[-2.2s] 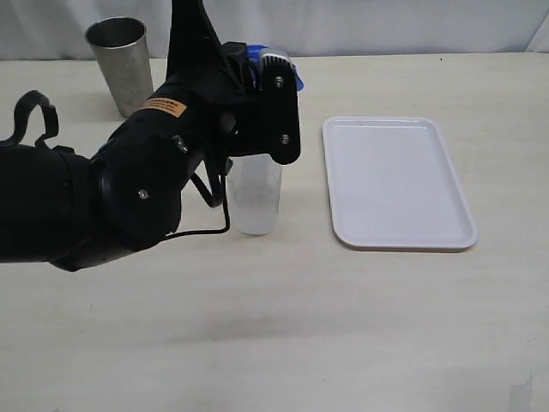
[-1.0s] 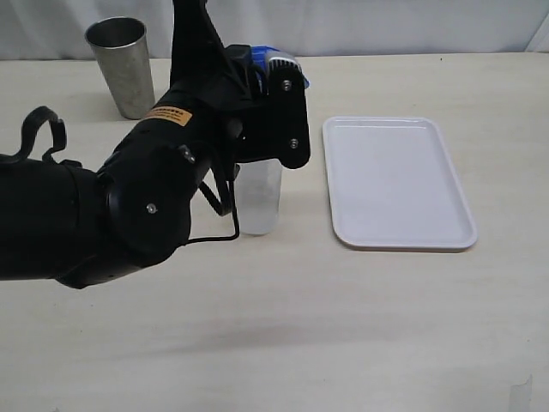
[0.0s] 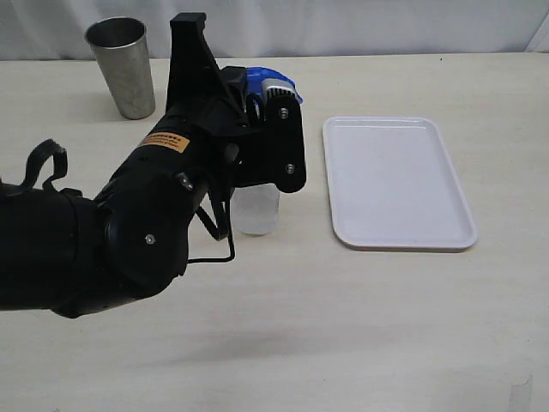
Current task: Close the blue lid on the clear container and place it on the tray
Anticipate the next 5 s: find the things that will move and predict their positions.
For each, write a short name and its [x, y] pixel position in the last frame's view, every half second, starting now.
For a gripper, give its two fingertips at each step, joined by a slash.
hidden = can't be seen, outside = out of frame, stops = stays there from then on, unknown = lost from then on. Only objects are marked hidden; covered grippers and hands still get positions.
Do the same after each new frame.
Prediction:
blue lid: [260, 88] [264, 99] [265, 106] [264, 107] [262, 107] [262, 107] [270, 109] [265, 111] [259, 113] stops
robot's left gripper: [239, 78]/[239, 80] [245, 93]/[245, 95] [250, 115]/[251, 117] [254, 134]/[254, 136] [253, 137]/[253, 139] [252, 137]/[253, 139] [256, 137]/[256, 139] [250, 149]/[250, 151] [247, 140]/[247, 142] [245, 145]/[246, 147] [250, 144]/[250, 146]

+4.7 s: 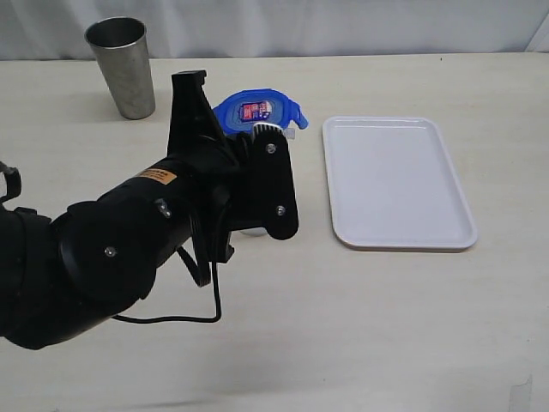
blue lid: [256, 115] [259, 118] [261, 120] [261, 122] [259, 122] [259, 124] stops
robot's left gripper: [246, 146]/[246, 148] [250, 144]/[250, 147] [248, 151]/[248, 153] [246, 150]/[247, 153] [249, 154]/[249, 156] [250, 155]/[251, 158] [247, 136]/[253, 177] [229, 133]/[242, 191] [166, 130]/[192, 182] [92, 97]/[94, 100] [137, 74]/[137, 74]

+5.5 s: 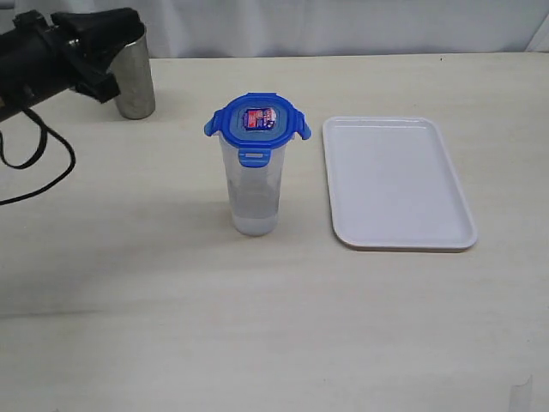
robot's left gripper: [143, 23]/[143, 23] [160, 113]/[160, 113] [164, 126]/[164, 126] [190, 144]/[190, 144] [191, 140]/[191, 140] [192, 146]/[192, 146] [190, 133]/[190, 133] [179, 101]/[179, 101] [187, 126]/[187, 126] stops
robot's right gripper: outside outside [422, 28]/[425, 27] [344, 98]/[345, 96] [318, 88]/[320, 86] [303, 102]/[305, 100] [305, 104]/[306, 102] [305, 104]/[306, 102] [303, 104]/[305, 102] [346, 53]/[348, 50] outside

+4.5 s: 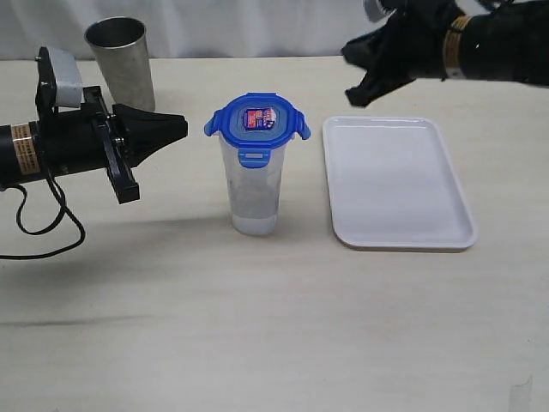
robot's right gripper: [346, 53]/[348, 50] outside [251, 79]/[254, 77] [252, 107]/[254, 105] [248, 102]/[250, 100] [245, 113]/[248, 110] [240, 115]/[242, 113] [235, 104]/[237, 101] [298, 53]/[301, 51] [332, 98]/[334, 96] [302, 97]/[304, 95]

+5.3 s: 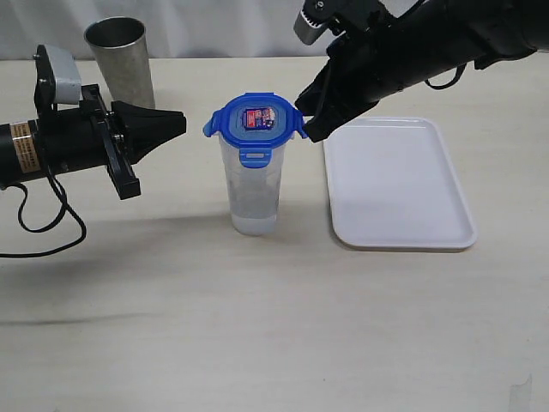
robot's right gripper: [300, 108]/[302, 106] [299, 116]/[300, 114] [298, 118]/[300, 115] [299, 117]/[301, 115] [315, 111]/[317, 109] [316, 116]/[318, 114] [305, 127]/[307, 125] [304, 125]/[306, 123] [294, 69]/[296, 67] [230, 99]/[233, 96] [236, 114]/[239, 112]

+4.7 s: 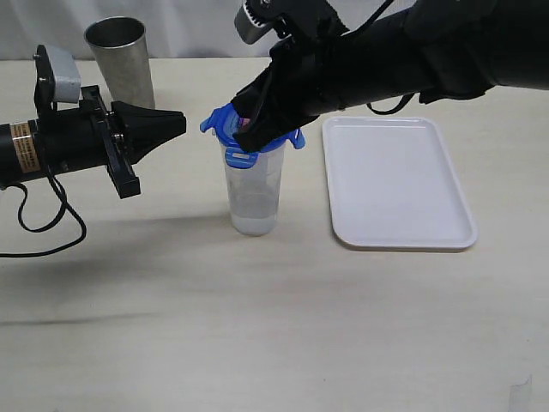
robot's left gripper: [186, 122]/[186, 122] [186, 122]/[186, 122] [186, 122]/[186, 122] [186, 122]/[186, 122] [170, 94]/[196, 134] [167, 129]/[184, 184] [195, 151]/[217, 202] [241, 155]/[260, 209] [264, 148]/[283, 204] [266, 152]/[283, 196] [258, 152]/[277, 190]
robot's right gripper: [235, 109]/[237, 107] [237, 119]/[239, 116] [239, 121]/[241, 118] [245, 121]/[247, 119] [250, 88]/[253, 86] [250, 89]/[253, 87] [248, 97]/[251, 94] [248, 97]/[251, 94] [248, 101]/[250, 98] [244, 92]/[254, 82] outside

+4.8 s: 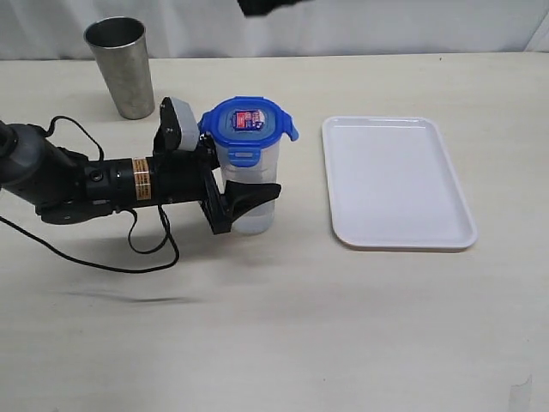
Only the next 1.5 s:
robot's right gripper: outside outside outside [344, 33]/[359, 14]

